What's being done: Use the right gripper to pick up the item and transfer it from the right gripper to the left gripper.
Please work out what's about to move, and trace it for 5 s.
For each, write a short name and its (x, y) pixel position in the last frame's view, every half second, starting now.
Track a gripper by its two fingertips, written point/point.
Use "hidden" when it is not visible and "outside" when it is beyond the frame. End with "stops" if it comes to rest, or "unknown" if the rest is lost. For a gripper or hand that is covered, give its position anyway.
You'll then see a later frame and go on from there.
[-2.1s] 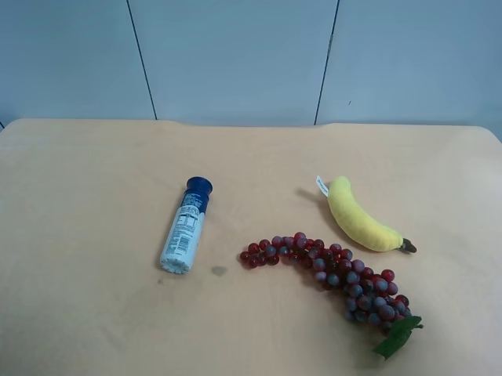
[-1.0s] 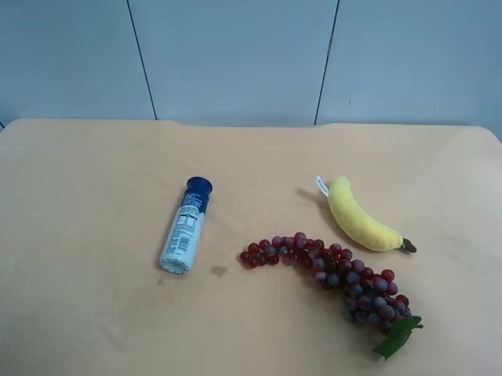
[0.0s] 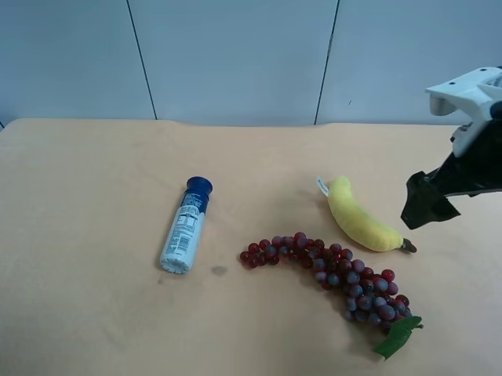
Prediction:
yellow plush banana: (362, 219) (362, 219) (362, 219) (362, 219) (362, 219) (364, 211) (363, 191) (327, 154) (255, 163) (201, 192) (143, 213)
right gripper: (406, 219)/(434, 182) (381, 230)/(409, 197) (366, 242)/(394, 211) (360, 251)/(390, 221) (364, 247)/(385, 226) (370, 234)/(383, 221) (370, 212)/(382, 199) (338, 176)/(350, 161) (279, 187)/(287, 167) (236, 218)/(244, 194) (193, 239)/(200, 213)

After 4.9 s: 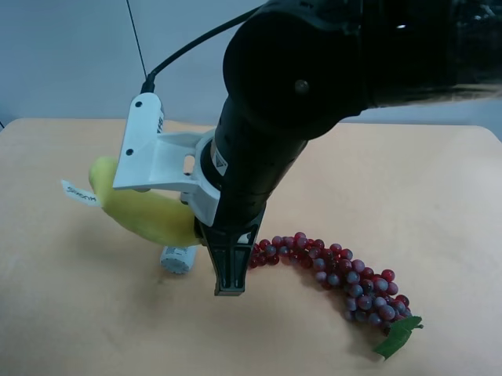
yellow plush banana: (149, 211) (111, 223) (110, 219) (110, 212) (104, 198) (81, 196) (65, 191) (62, 191) (76, 197) (79, 199) (78, 206)
right gripper: (198, 237)/(206, 211) (165, 251)/(172, 222) (165, 247)/(173, 218) (169, 241)/(176, 212) (165, 231)/(171, 201) (145, 239)/(152, 207) (130, 242)/(137, 208) (127, 247)/(134, 205) (139, 294)/(145, 171) (259, 260)/(285, 135) (389, 293)/(410, 166)
left gripper: outside (52, 197)/(6, 224) (76, 175)/(36, 213) (81, 163)/(42, 202) (72, 154)/(39, 193) (58, 130)/(24, 183) (57, 138)/(30, 176) (69, 147)/(47, 168) (69, 150)/(48, 170) (70, 151)/(49, 171) (69, 156)/(48, 176)

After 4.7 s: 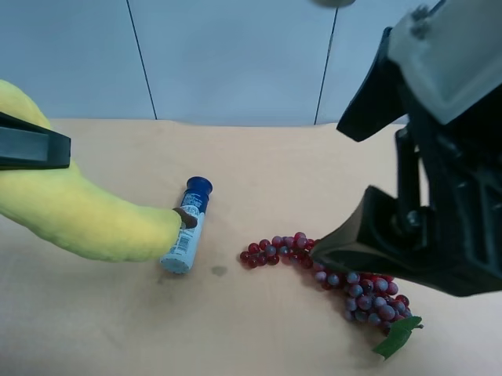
yellow plush banana: (78, 201) (78, 209) (78, 206) (78, 200) (78, 193) (79, 187) (106, 171) (127, 121) (116, 137) (105, 155) (85, 218)
right gripper: (311, 254)/(340, 130) (446, 321)/(460, 192) outside outside outside outside outside outside outside outside outside
left gripper: (70, 153)/(49, 173) (69, 158)/(48, 179) (70, 156)/(48, 176) (70, 151)/(49, 172) (70, 145)/(49, 166) (71, 141)/(50, 162) (104, 139)/(82, 153) (127, 94)/(108, 109) (123, 106)/(94, 129) (118, 116)/(81, 148) (112, 106)/(74, 144)

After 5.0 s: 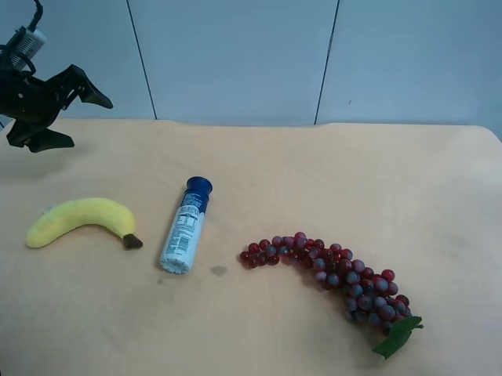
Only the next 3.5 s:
left gripper: (112, 106)/(74, 144) (98, 69)/(53, 104) outside outside outside outside outside outside

